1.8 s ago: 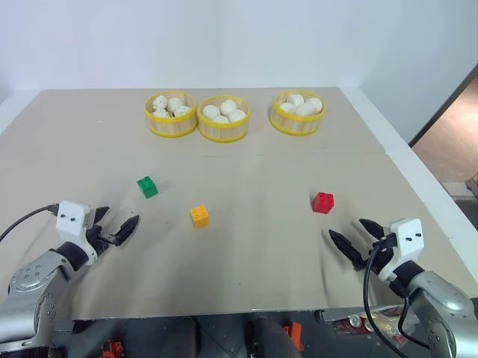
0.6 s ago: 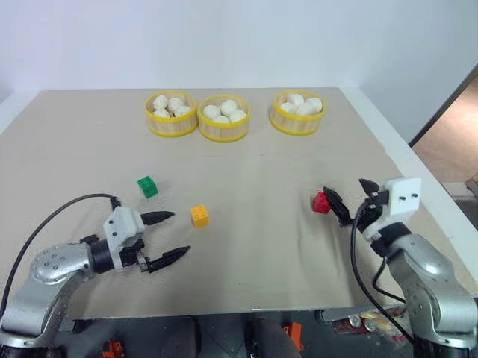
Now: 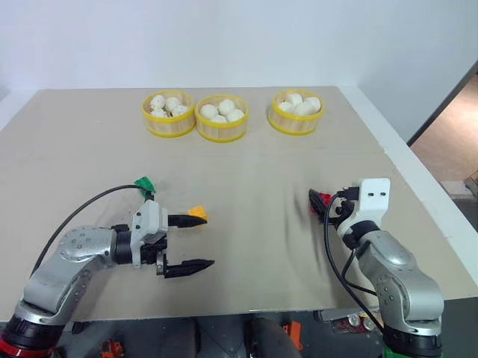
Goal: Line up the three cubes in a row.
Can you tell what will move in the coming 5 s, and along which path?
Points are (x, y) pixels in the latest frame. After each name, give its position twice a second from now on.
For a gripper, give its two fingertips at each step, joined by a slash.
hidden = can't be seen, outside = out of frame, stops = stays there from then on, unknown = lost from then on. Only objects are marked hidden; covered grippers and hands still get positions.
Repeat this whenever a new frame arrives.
red toy brick: (321, 203) (320, 202) (317, 201) (314, 199) (278, 199) (254, 209) (254, 216) (257, 218) (256, 209) (260, 216) (265, 223)
left gripper: (208, 222)/(215, 261) (207, 207)/(220, 243) (205, 207)/(219, 243) (203, 208)/(218, 242) (197, 213)/(213, 247) (191, 218)/(207, 252) (186, 220)/(203, 253) (184, 221)/(201, 254) (184, 221)/(201, 256) (185, 218)/(202, 253) (186, 217)/(203, 251)
right gripper: (310, 189)/(342, 189) (302, 198)/(332, 196) (302, 197)/(327, 195) (301, 196)/(322, 194) (266, 202)/(280, 191) (245, 218)/(251, 200) (247, 226)/(250, 207) (250, 228)/(253, 209) (249, 219)/(253, 200) (254, 226)/(256, 207) (258, 238)/(256, 212)

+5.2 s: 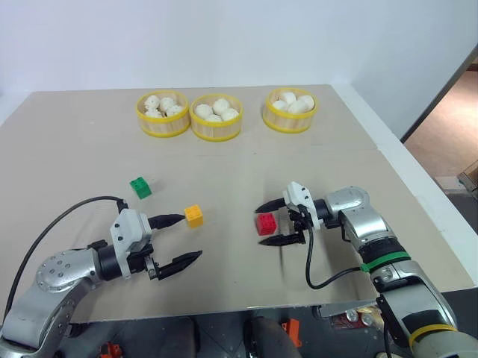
green toy brick: (140, 188) (139, 188) (139, 188) (137, 187) (137, 187) (149, 186) (160, 186) (181, 188) (212, 210) (232, 221) (229, 223)
left gripper: (186, 216)/(203, 251) (193, 218)/(205, 257) (146, 189)/(173, 211) (122, 173)/(148, 186) (128, 176)/(151, 186) (143, 177)/(162, 188) (159, 178)/(174, 190) (183, 181)/(195, 195) (214, 203)/(225, 219) (235, 213)/(243, 230) (232, 215)/(240, 230)
right gripper: (258, 242)/(255, 211) (265, 232)/(260, 199) (243, 221)/(240, 180) (239, 213)/(242, 175) (242, 213)/(247, 175) (243, 213)/(248, 176) (243, 214)/(249, 176) (244, 216)/(249, 177) (244, 216)/(250, 177) (245, 219)/(249, 181) (248, 222)/(252, 184)

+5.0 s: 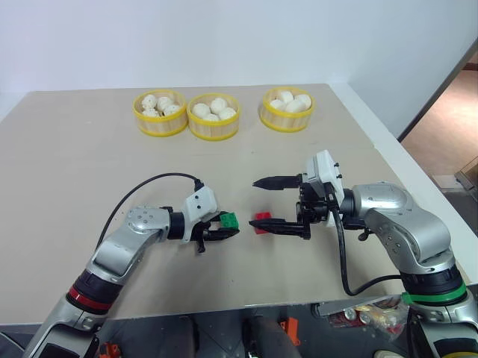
yellow toy brick: hidden (190, 214) (188, 207) (186, 202) (187, 203) (187, 203) (187, 203) (187, 202) (186, 204) (186, 208) (185, 213)
left gripper: (232, 215)/(240, 230) (229, 220)/(237, 236) (230, 216)/(239, 244) (221, 205)/(232, 235) (205, 188)/(220, 217) (178, 188)/(199, 208) (187, 198)/(206, 222) (193, 201)/(208, 226) (195, 203)/(208, 229) (194, 215)/(205, 243) (180, 225)/(192, 253)
right gripper: (248, 222)/(252, 184) (249, 225)/(252, 188) (251, 228)/(254, 190) (251, 229)/(254, 191) (251, 230)/(254, 192) (252, 231)/(255, 193) (254, 232)/(256, 194) (254, 236)/(257, 197) (253, 240)/(255, 201) stops

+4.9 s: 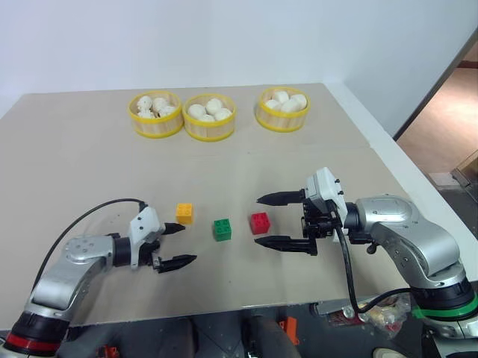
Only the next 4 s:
yellow toy brick: (184, 213) (187, 213) (187, 213) (187, 213) (186, 216) (185, 230) (187, 233) (185, 239) (184, 239)
left gripper: (186, 227)/(197, 256) (154, 214)/(170, 240) (166, 199)/(177, 226) (183, 200)/(190, 225) (189, 210)/(195, 225) (187, 224)/(192, 241) (188, 227)/(193, 243) (187, 233)/(192, 251) (187, 225)/(188, 259)

